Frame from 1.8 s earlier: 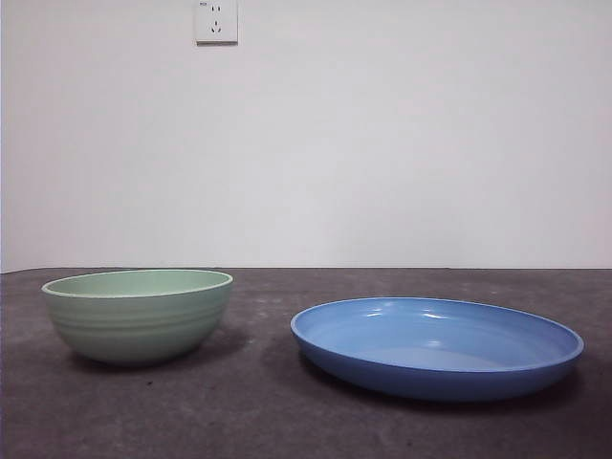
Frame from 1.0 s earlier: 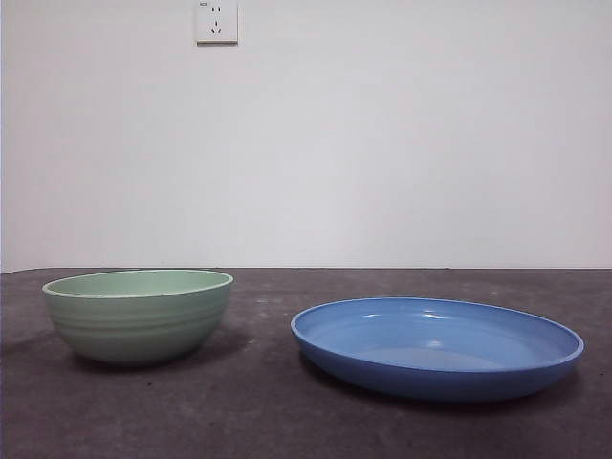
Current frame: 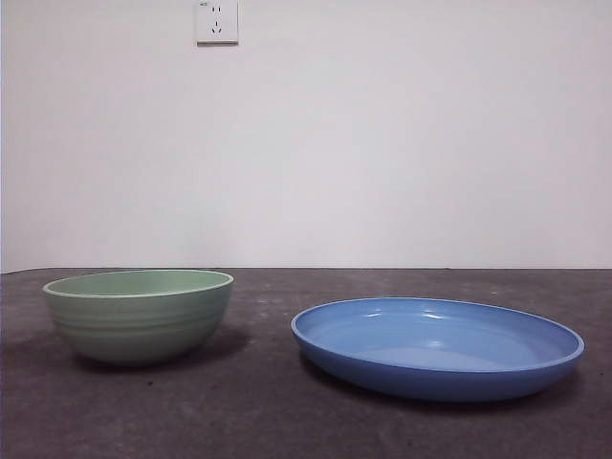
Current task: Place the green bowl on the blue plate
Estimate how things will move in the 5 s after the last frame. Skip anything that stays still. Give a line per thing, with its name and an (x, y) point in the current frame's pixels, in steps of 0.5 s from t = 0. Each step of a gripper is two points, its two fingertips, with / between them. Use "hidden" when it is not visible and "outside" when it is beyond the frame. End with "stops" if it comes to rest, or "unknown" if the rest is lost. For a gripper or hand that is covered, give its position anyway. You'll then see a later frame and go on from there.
green bowl: (138, 316) (138, 316) (138, 316) (138, 316) (138, 316) (138, 316) (129, 314) (123, 315) (190, 245) (321, 236) (410, 291)
left gripper: outside outside outside (0, 77)/(65, 51) (5, 201)/(89, 173) (9, 321)/(108, 291) (30, 339)/(78, 324) (47, 323)/(65, 319) (115, 239)/(133, 236) (246, 234)/(261, 230) (325, 286)/(340, 283)

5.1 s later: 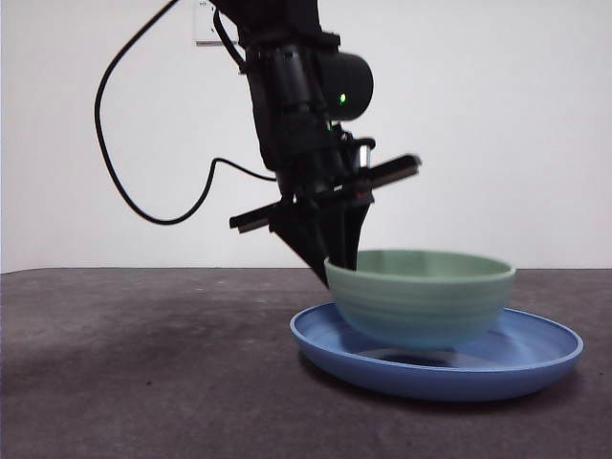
green bowl: (420, 298) (416, 309) stops
left gripper: (334, 294)/(349, 291) (321, 288)/(377, 273) (286, 153)/(370, 110) outside outside outside outside outside outside outside outside
right gripper: outside outside outside outside outside outside outside (551, 83)/(610, 126) (540, 230)/(603, 268) (529, 305)/(574, 335) (532, 321)/(561, 338)

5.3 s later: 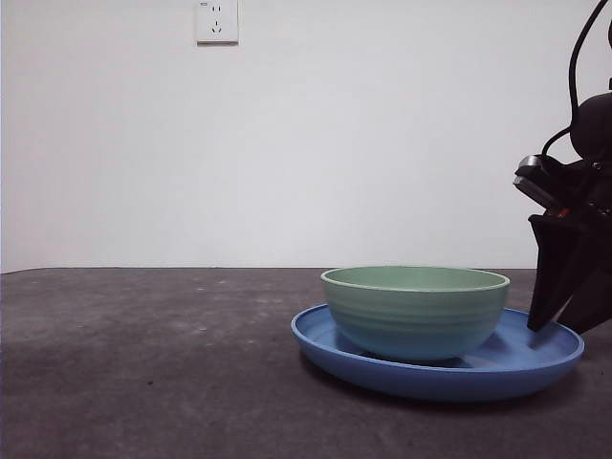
green bowl: (415, 313) (411, 309) (283, 255) (253, 318) stops
blue plate: (437, 349) (437, 345) (295, 291) (269, 357) stops
right gripper: (533, 330)/(555, 340) (538, 326)/(552, 327) (406, 279)/(419, 278) (380, 314)/(410, 326) (455, 183)/(507, 217) (545, 45)/(610, 96) outside outside outside outside outside

